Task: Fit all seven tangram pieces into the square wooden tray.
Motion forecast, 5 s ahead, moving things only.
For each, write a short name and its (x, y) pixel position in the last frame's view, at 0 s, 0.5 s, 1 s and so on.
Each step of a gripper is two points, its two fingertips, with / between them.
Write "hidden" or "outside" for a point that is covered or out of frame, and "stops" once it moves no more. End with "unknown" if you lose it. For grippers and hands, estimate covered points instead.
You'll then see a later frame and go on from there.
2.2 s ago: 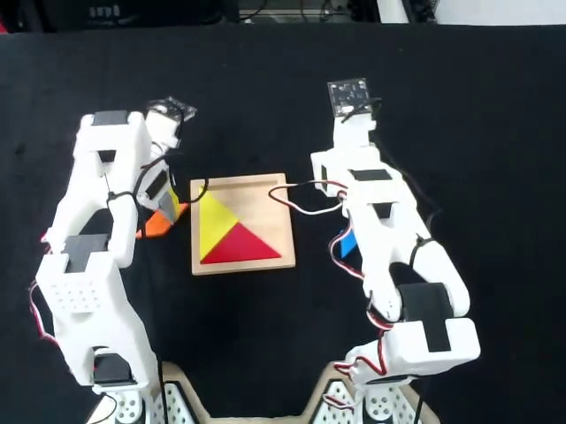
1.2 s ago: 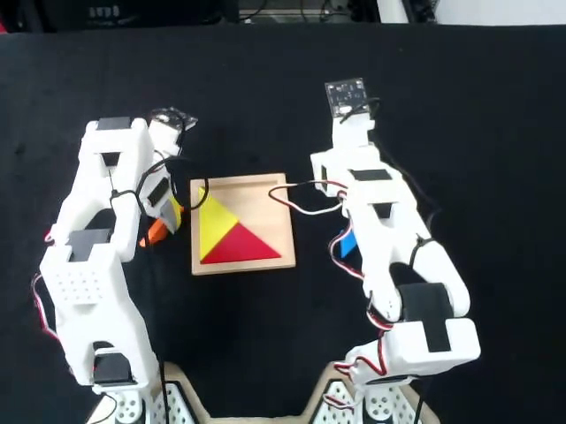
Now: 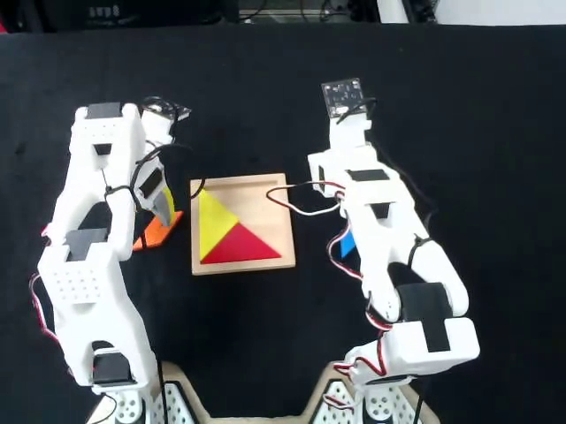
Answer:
orange parallelogram: (157, 231) (157, 231) (158, 230) (157, 228) (153, 228) (162, 220) (206, 212) (269, 209) (295, 212) (258, 229) (241, 239)
left gripper: (143, 215)/(168, 225) (139, 216)/(164, 227) (143, 219)/(167, 231) (145, 220)/(168, 232) (145, 221)/(165, 235) (156, 214)/(176, 226) (200, 205)/(220, 213) (261, 198)/(281, 201) (286, 202)/(307, 200) (248, 222)/(270, 219) (220, 226)/(248, 223)
right gripper: (350, 200)/(361, 198) (350, 200)/(361, 198) (350, 200)/(361, 198) (350, 200)/(361, 198) (350, 200)/(361, 198) (356, 199)/(367, 197) (376, 197)/(387, 198) (403, 197)/(414, 199) (420, 196)/(431, 200) stops

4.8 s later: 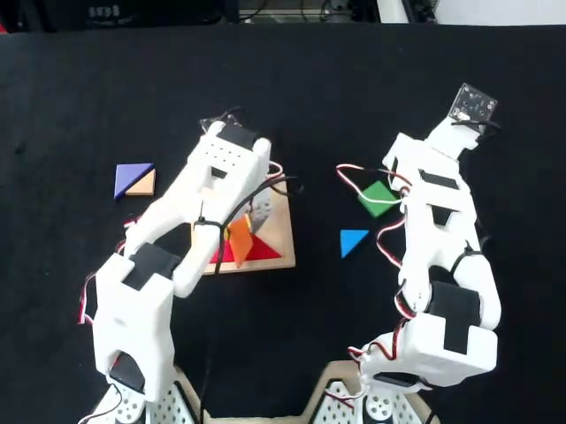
left gripper: (228, 233)/(252, 231) (207, 215)/(241, 211) (183, 202)/(224, 197) (152, 216)/(179, 211) (120, 230)/(134, 226) (112, 234)/(120, 230) (117, 232)/(125, 229) stops
right gripper: (420, 196)/(431, 200) (420, 196)/(431, 200) (406, 198)/(417, 201) (338, 207)/(349, 205) (269, 216)/(280, 210) (237, 225)/(253, 214) (232, 234)/(252, 218) (230, 238)/(251, 223) (230, 239)/(252, 222) (230, 239)/(254, 221) (232, 239)/(257, 220)

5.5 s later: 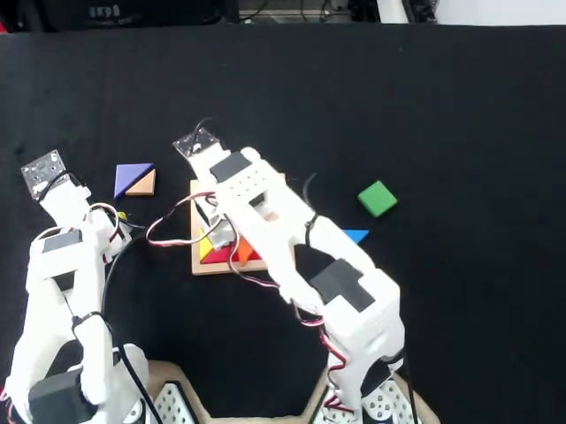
orange parallelogram: (245, 237) (245, 237) (245, 237) (248, 235) (251, 235) (255, 232) (258, 231) (264, 230) (265, 231) stops
right gripper: (234, 238)/(260, 220) (230, 240)/(257, 221) (228, 238)/(256, 218) (226, 244)/(252, 223) (226, 247)/(251, 226) (233, 241)/(261, 218) (238, 236)/(266, 213) (250, 228)/(278, 206) (253, 231)/(280, 210) (255, 234)/(282, 214) (258, 234)/(284, 214)

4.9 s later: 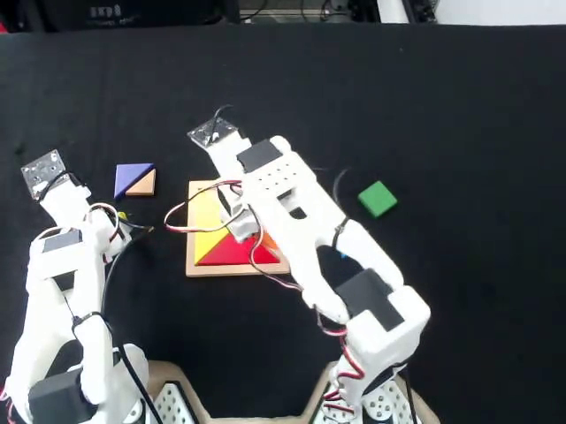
right gripper: (257, 236)/(283, 217) (272, 218)/(301, 196) (267, 209)/(293, 194) (267, 212)/(291, 197) (267, 214)/(289, 200) (276, 214)/(298, 201) (283, 222)/(303, 208) (274, 237)/(294, 220) (270, 234)/(290, 218) (258, 225)/(276, 212) (254, 223)/(273, 211)

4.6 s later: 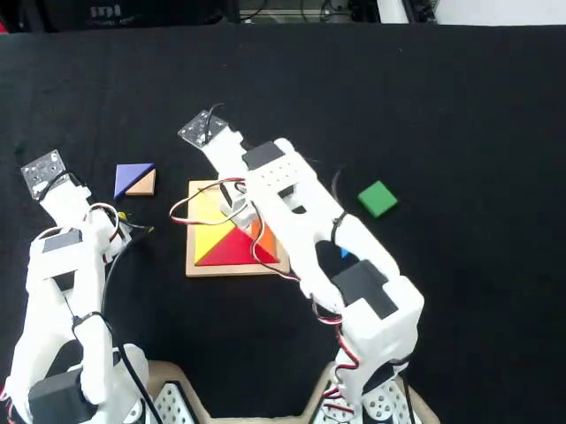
orange parallelogram: (264, 233) (265, 234) (266, 234) (267, 235) (275, 237) stops
right gripper: (255, 223)/(273, 211) (254, 223)/(273, 211) (254, 223)/(273, 211) (254, 223)/(272, 210) (261, 227)/(280, 213) (277, 203)/(295, 192) (280, 202)/(297, 192) (273, 209)/(291, 198) (319, 218)/(337, 210) (379, 227)/(397, 224) (421, 234)/(440, 235)

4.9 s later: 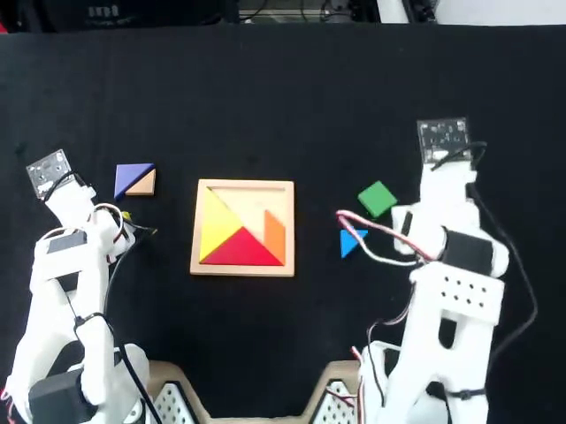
small blue triangle: (351, 240) (351, 240) (351, 240) (351, 240) (349, 241) (349, 241) (346, 241) (343, 241) (341, 241) (338, 238) (335, 235)
right gripper: (427, 235)/(445, 236) (398, 231)/(419, 231) (368, 226)/(392, 227) (345, 224)/(371, 225) (343, 231)/(369, 231) (348, 229)/(373, 231) (345, 230)/(368, 232) (340, 231)/(362, 234) (335, 232)/(357, 235) (333, 229)/(354, 233) (332, 224)/(351, 231)

